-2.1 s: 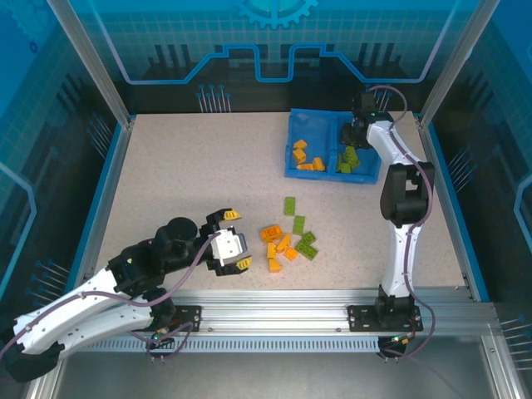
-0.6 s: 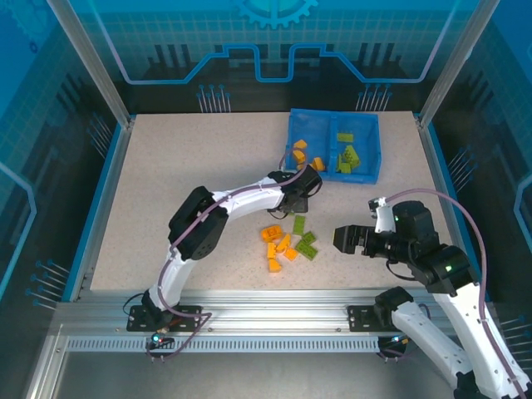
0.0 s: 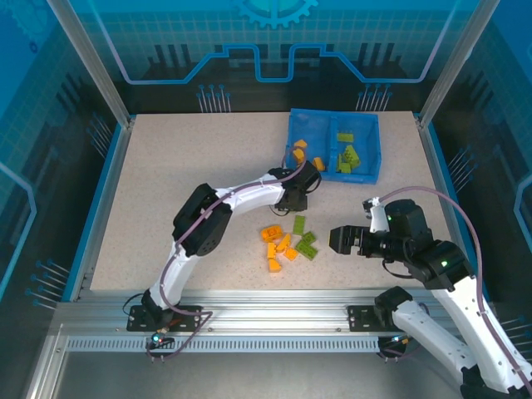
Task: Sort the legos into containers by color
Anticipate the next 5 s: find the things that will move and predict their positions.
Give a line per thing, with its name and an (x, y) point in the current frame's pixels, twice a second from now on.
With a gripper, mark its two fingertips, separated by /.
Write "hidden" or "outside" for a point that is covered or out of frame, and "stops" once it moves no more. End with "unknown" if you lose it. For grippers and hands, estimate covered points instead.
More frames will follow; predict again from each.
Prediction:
large orange lego brick: (271, 233) (271, 233) (271, 233) (271, 233) (271, 233) hidden (271, 233) hidden hidden (311, 144) (311, 140)
robot's left gripper: (287, 205)/(295, 205) (350, 143)/(359, 146) (349, 150)/(360, 155) (340, 141)/(358, 148) (285, 161)/(305, 172) (219, 217)/(236, 248) (224, 241)/(232, 277) (224, 241)/(232, 276) (220, 233)/(232, 268) stops
robot's right gripper: (330, 236)/(355, 237) (347, 228)/(373, 232) (354, 232)/(382, 236) (352, 230)/(380, 236) (330, 226)/(356, 229) (269, 240)/(297, 230) (258, 241)/(282, 229) (263, 231)/(279, 224) (300, 141)/(318, 140) (301, 136)/(320, 135) (301, 132)/(321, 131)

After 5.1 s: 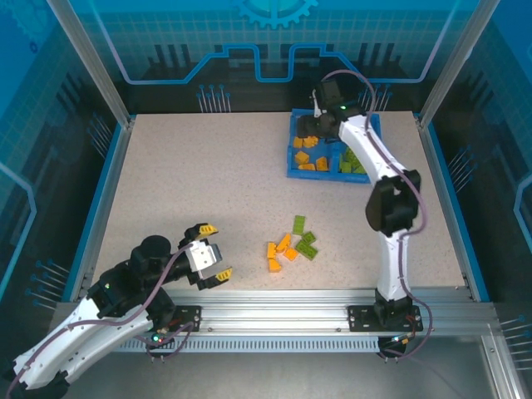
green rectangular lego brick: (298, 224) (298, 224) hidden (298, 224) (298, 224) hidden hidden hidden (362, 142) stops
robot's left gripper: (218, 233)/(231, 267) (230, 234)/(241, 266) (259, 237)/(266, 272) (258, 237)/(266, 271) (259, 235)/(268, 270) (262, 231)/(272, 266) (254, 227)/(271, 257) (244, 220)/(273, 232) (252, 241)/(276, 242) (261, 253)/(275, 253) (269, 241)/(275, 242)
robot's right gripper: (303, 131)/(324, 131) (308, 201)/(331, 198) (296, 230)/(316, 229) (290, 225)/(305, 224) (295, 224)/(303, 224) (340, 165)/(349, 166) (354, 135)/(365, 137) (348, 145)/(366, 150) (317, 216)/(339, 215) (315, 231)/(337, 231) (311, 233)/(332, 232)

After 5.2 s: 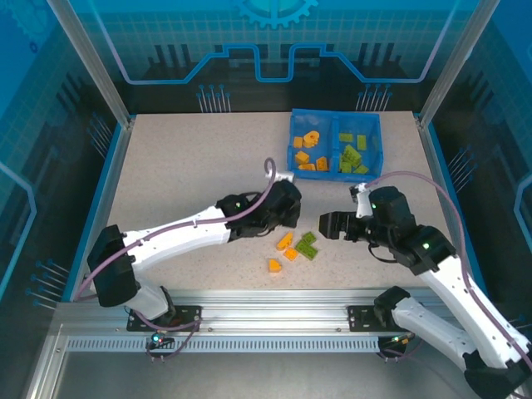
small green square lego brick: (308, 238) (308, 238) (308, 238) (308, 238) (308, 238) (308, 238) hidden hidden hidden (362, 150) hidden
robot's left gripper: (286, 206)/(293, 207) (311, 146)/(317, 147) (312, 151)/(324, 154) (315, 156)/(327, 160) (272, 219)/(282, 241) (258, 255)/(255, 285) (251, 252)/(247, 289) (249, 249)/(246, 287) (235, 224)/(245, 261) (225, 214)/(242, 248) (230, 202)/(255, 228)
robot's right gripper: (321, 220)/(344, 220) (335, 218)/(360, 220) (338, 221)/(362, 223) (332, 221)/(358, 224) (310, 238)/(337, 245) (305, 234)/(325, 245) (308, 235)/(317, 241) (323, 212)/(328, 215) (362, 146)/(368, 148) (354, 135)/(368, 139) (350, 145)/(370, 151)

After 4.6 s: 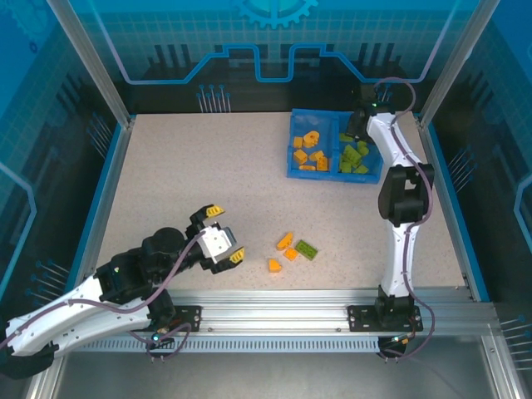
curved orange lego brick: (284, 242) (284, 242) hidden hidden hidden hidden hidden hidden hidden (309, 146) (309, 146)
robot's left gripper: (224, 213)/(242, 246) (236, 203)/(262, 225) (267, 231)/(291, 241) (281, 239)/(293, 243) (284, 238)/(290, 241) (305, 167)/(311, 169) (311, 137)/(316, 138) (309, 132)/(322, 137) (292, 160)/(306, 172) (249, 227)/(255, 261) (243, 243)/(243, 281)
robot's right gripper: (355, 133)/(369, 137) (347, 155)/(368, 161) (324, 233)/(346, 234) (321, 243)/(342, 246) (318, 247)/(341, 248) (323, 240)/(347, 241) (327, 238)/(351, 240) (329, 239)/(352, 241) (317, 238)/(343, 234) (294, 252)/(317, 239) (302, 255)/(315, 247)

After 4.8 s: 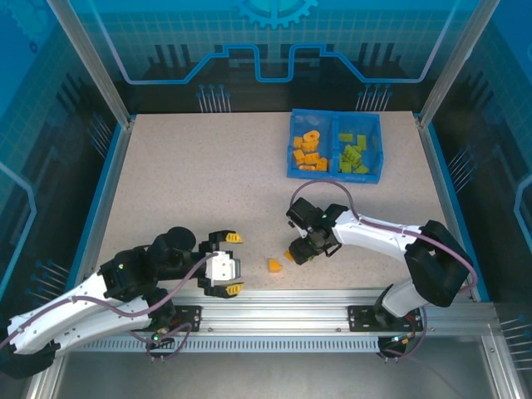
green rectangular lego brick: (306, 249) hidden hidden hidden (356, 145) hidden hidden (359, 148) stops
robot's left gripper: (242, 244)/(242, 282) (242, 243)/(243, 280) (235, 228)/(241, 265) (227, 223)/(238, 259) (227, 223)/(239, 258) (234, 210)/(261, 224) (242, 249)/(271, 245) (266, 263)/(287, 260) (270, 266)/(279, 265) (285, 206)/(295, 205) (308, 145)/(318, 146)
robot's right gripper: (299, 255)/(317, 244) (305, 255)/(312, 251) (320, 207)/(329, 206) (348, 148)/(356, 149) (349, 135)/(362, 137) (347, 138)/(367, 142) (315, 193)/(341, 192) (320, 231)/(344, 229) (322, 240)/(346, 240) (328, 233)/(352, 233) (332, 230)/(358, 232)

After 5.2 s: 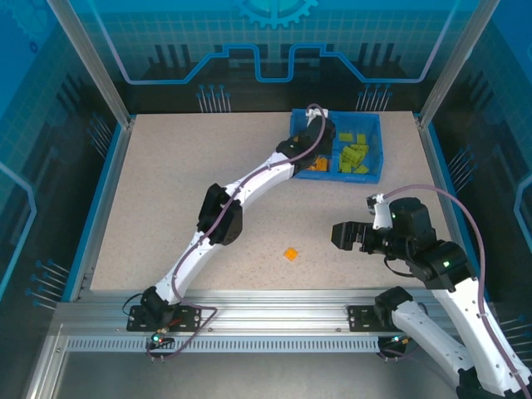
small orange square lego brick: (290, 254) (290, 254) (290, 254) (290, 254) hidden hidden hidden (318, 142) (324, 153) stops
robot's left gripper: (314, 135)/(323, 135) (310, 133)/(324, 134) (290, 151)/(307, 155) (254, 221)/(264, 245) (244, 250)/(241, 286) (245, 252)/(240, 287) (243, 247)/(241, 283) (236, 228)/(245, 264) (230, 218)/(246, 250) (187, 193)/(220, 201) (159, 204)/(189, 202)
robot's right gripper: (333, 230)/(358, 232) (335, 234)/(360, 235) (325, 234)/(351, 231) (291, 256)/(314, 241) (289, 261)/(302, 250) (290, 255)/(296, 250) (312, 179)/(319, 177) (317, 134)/(325, 133) (317, 136)/(331, 134) (349, 170)/(377, 170) (357, 197)/(386, 198)

